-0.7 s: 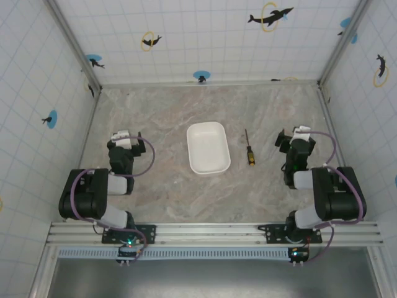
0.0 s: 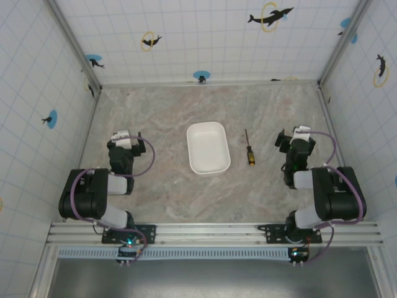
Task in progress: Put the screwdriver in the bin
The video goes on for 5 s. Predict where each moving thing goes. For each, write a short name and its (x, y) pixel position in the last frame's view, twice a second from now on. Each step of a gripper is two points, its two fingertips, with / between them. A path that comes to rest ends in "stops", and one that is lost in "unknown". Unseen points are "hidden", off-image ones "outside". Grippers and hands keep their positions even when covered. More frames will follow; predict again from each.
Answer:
black and yellow screwdriver: (249, 150) (249, 150) (249, 150) (249, 150) (249, 150) (249, 149) (245, 135) (232, 92) (206, 135) (208, 146) (209, 155)
robot's left gripper: (118, 136)/(139, 133) (115, 121)/(137, 118) (143, 128)/(160, 126) (156, 137)/(170, 134) (160, 141)/(173, 138) (161, 144)/(174, 141) (161, 145)/(175, 142) (164, 139)/(177, 137) stops
robot's right gripper: (284, 130)/(306, 136) (286, 120)/(309, 126) (252, 134)/(273, 137) (246, 150)/(262, 152) (246, 153)/(257, 153) (247, 155)/(254, 155) (247, 151)/(251, 152) (222, 95)/(226, 96) (204, 142)/(209, 143) (206, 157)/(211, 157) (208, 161)/(214, 161)

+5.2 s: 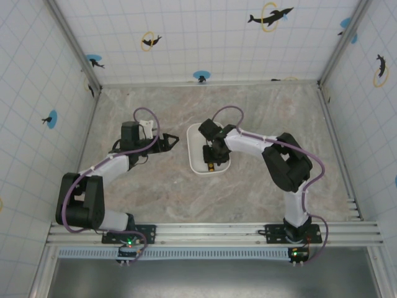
robot's left gripper: (165, 142)/(178, 139) (141, 119)/(160, 118) (115, 116)/(139, 114) (116, 134)/(139, 132) (115, 126)/(138, 125) (116, 131)/(138, 129) (116, 136)/(138, 134) stops
robot's right gripper: (206, 161)/(216, 161) (208, 143)/(223, 139) (284, 126)/(302, 130) (301, 136)/(316, 144) (287, 132)/(305, 137) stops

